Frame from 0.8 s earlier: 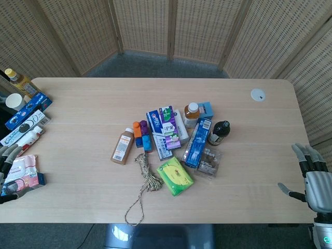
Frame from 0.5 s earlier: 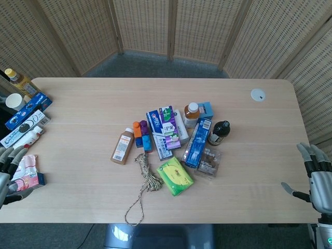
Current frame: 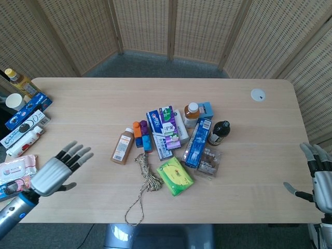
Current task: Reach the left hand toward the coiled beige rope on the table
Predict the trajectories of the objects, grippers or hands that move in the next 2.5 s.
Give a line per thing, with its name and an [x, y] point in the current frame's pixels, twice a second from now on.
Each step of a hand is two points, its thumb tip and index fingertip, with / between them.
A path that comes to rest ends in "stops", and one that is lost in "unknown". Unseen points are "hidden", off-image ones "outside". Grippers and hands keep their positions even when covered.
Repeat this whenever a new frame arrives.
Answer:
left robot hand: [76, 184]/[93, 154] [113, 189]/[137, 168] [128, 186]/[150, 167] [140, 183]/[157, 169] [145, 180]/[154, 173] [143, 179]/[151, 173]
right robot hand: [284, 183]/[300, 144] [286, 183]/[303, 144] [288, 182]/[307, 144] [290, 182]/[310, 144] stops

